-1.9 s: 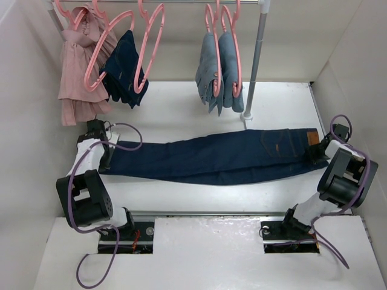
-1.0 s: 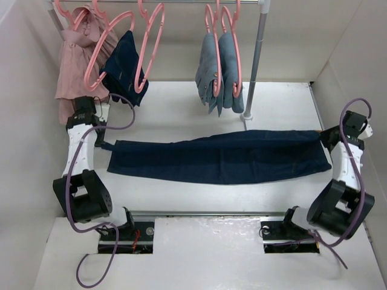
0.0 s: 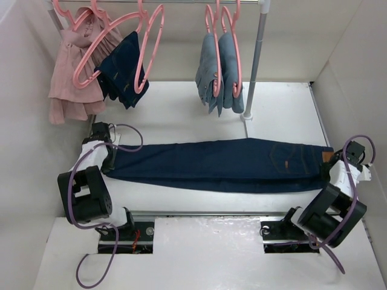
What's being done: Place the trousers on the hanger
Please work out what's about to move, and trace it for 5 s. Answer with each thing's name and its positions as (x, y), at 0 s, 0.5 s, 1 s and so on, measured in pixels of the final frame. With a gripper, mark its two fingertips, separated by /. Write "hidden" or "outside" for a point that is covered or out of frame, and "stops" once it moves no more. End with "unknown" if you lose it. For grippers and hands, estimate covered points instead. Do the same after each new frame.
dark blue denim trousers: (227, 166) (227, 166) (227, 166) (227, 166) (227, 166) (227, 166) (228, 165) (220, 163) (221, 162) (221, 162) (204, 164)
robot's left gripper: (103, 171)/(104, 171) (102, 171)/(105, 172) (102, 169)/(104, 170) (101, 169)/(104, 170) (101, 165)/(104, 165) (101, 163)/(104, 164) (100, 164)/(104, 165) (105, 160)/(109, 161) (114, 165)/(118, 167) (122, 164)/(126, 166) (124, 165)/(129, 167)
robot's right gripper: (322, 175)/(322, 176) (321, 170)/(323, 190) (328, 163)/(332, 183) (321, 167)/(326, 186) (324, 171)/(330, 190) (318, 177)/(323, 195) (322, 183)/(322, 183) (326, 140)/(326, 140) (321, 103)/(321, 103) (308, 103)/(308, 103) (222, 135)/(222, 135)

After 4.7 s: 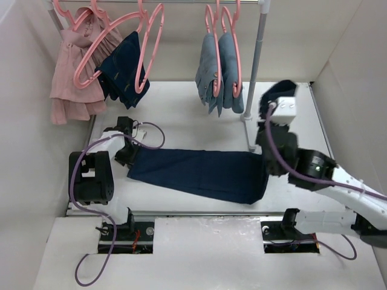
dark blue denim trousers: (219, 164) (199, 163) (192, 164) (189, 167) (189, 168) (186, 170) (185, 170) (185, 170) (185, 170) (183, 172) (183, 173)
robot's left gripper: (125, 165)/(129, 167) (123, 165)/(128, 167) (121, 165)/(126, 167) (111, 168)/(116, 169) (108, 173)/(113, 173) (108, 174)/(113, 175) (109, 171)/(114, 171) (121, 159)/(133, 164) (134, 164)/(135, 165) (124, 171)/(132, 175) (123, 145)/(134, 147)
robot's right gripper: (265, 118)/(265, 118) (209, 138)/(209, 138) (190, 119)/(190, 119) (156, 141)/(156, 141) (161, 134)/(161, 134) (145, 146)/(145, 146) (139, 196)/(154, 180) (189, 192)/(209, 187) (225, 179)/(243, 187) (234, 181)/(236, 182) (229, 152)/(245, 160)

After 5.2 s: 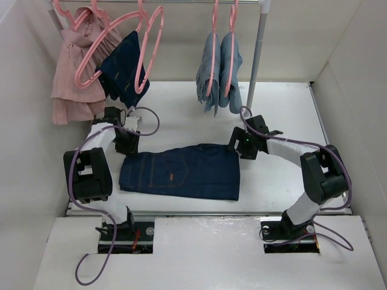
dark blue denim trousers: (183, 173) (185, 168) stops
pink plastic hanger: (149, 47) (149, 46) (149, 46) (149, 46) (148, 47) (153, 44) (151, 42) (140, 43) (149, 106) (157, 141) (161, 144)
robot's left gripper: (132, 155)/(137, 155) (130, 145)/(131, 145) (126, 150)/(137, 153) (124, 144)/(134, 160) (120, 49)/(143, 62) (146, 40)/(157, 42) (148, 45)/(150, 45) (134, 39)/(136, 39) (142, 116)/(144, 116) (153, 136)/(154, 136) (156, 142)/(157, 141)
robot's right gripper: (226, 151)/(239, 157) (236, 145)/(236, 145) (231, 138)/(246, 146) (233, 135)/(250, 141) (226, 148)/(244, 152) (227, 162)/(245, 166) (228, 160)/(246, 164) (227, 161)/(246, 165) (211, 156)/(229, 159) (171, 136)/(186, 146) (159, 150)/(166, 156)

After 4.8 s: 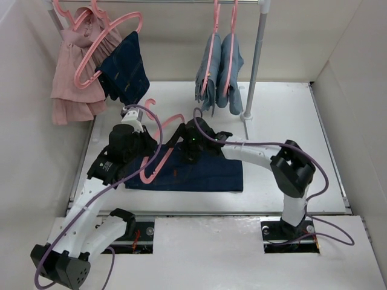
dark blue denim trousers: (186, 166) (186, 166) (186, 166) (186, 166) (186, 166) (186, 166) (173, 164) (164, 164) stops
pink plastic hanger: (160, 144) (163, 146) (181, 157) (185, 162) (179, 166) (179, 166) (178, 166) (177, 166) (175, 165) (174, 164) (178, 161)
robot's left gripper: (155, 141)/(156, 141) (155, 145)/(162, 145) (145, 140)/(163, 139) (162, 145)/(163, 145) (160, 147)/(161, 147) (159, 148)/(161, 148) (159, 148)/(160, 147) (157, 147)/(159, 147) (156, 145)/(158, 145) (158, 144)/(159, 143) (166, 141)/(168, 141)
robot's right gripper: (164, 147)/(179, 159) (164, 155)/(166, 157) (182, 166)/(184, 166) (189, 168)/(191, 168) (198, 161)/(216, 164) (235, 175)/(251, 181) (218, 167)/(218, 167) (175, 167)/(175, 167) (166, 173)/(173, 171) (183, 161)/(183, 161) (169, 170)/(183, 166)

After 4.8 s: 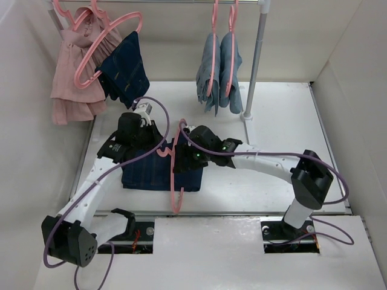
dark blue denim trousers: (164, 165) (165, 165) (166, 164) (166, 164) (166, 164) (158, 162) (156, 161) (171, 162) (183, 157) (179, 144) (177, 133)
pink plastic hanger: (175, 163) (181, 159) (187, 157) (190, 156) (192, 156) (192, 158) (196, 161) (206, 160) (206, 151) (190, 134) (177, 123)
robot's left gripper: (164, 141)/(166, 141) (168, 141)/(169, 140) (150, 127)/(166, 129) (168, 151)/(180, 154) (179, 161)/(180, 161) (166, 150)/(167, 151) (152, 138)/(152, 139) (143, 166)/(144, 166) (133, 145)/(144, 153) (182, 140)/(188, 160) (179, 140)/(193, 153)
robot's right gripper: (174, 171)/(188, 167) (168, 171)/(175, 170) (181, 165)/(183, 165) (184, 166)/(185, 166) (185, 165)/(187, 166) (196, 168)/(197, 169) (194, 165)/(195, 165) (206, 163)/(207, 163) (200, 152)/(201, 152) (179, 134)/(180, 134) (170, 124)/(171, 125)

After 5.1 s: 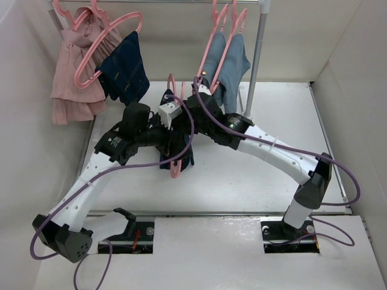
dark blue denim trousers: (177, 132) (172, 123) (162, 110) (164, 98) (167, 73) (169, 59) (167, 66) (169, 74) (166, 75) (166, 73) (166, 72)
pink plastic hanger: (177, 123) (168, 118) (163, 108) (163, 86) (163, 56) (164, 38) (162, 42) (161, 45) (159, 45) stops
robot's left gripper: (178, 140)/(192, 152) (176, 150)/(179, 151) (172, 143)/(175, 144) (171, 114)/(173, 113) (176, 72)/(176, 71) (178, 56)/(178, 55) (175, 61)/(175, 59) (154, 70)/(164, 68) (119, 98)/(143, 97) (103, 141)/(130, 142) (108, 148)/(132, 149)
robot's right gripper: (170, 124)/(171, 125) (162, 124)/(163, 124) (157, 121)/(173, 122) (185, 117)/(200, 117) (191, 125)/(207, 125) (198, 123)/(215, 124) (196, 125)/(213, 126) (195, 127)/(215, 128) (209, 161)/(228, 159) (254, 142)/(271, 151) (278, 134)/(296, 146)

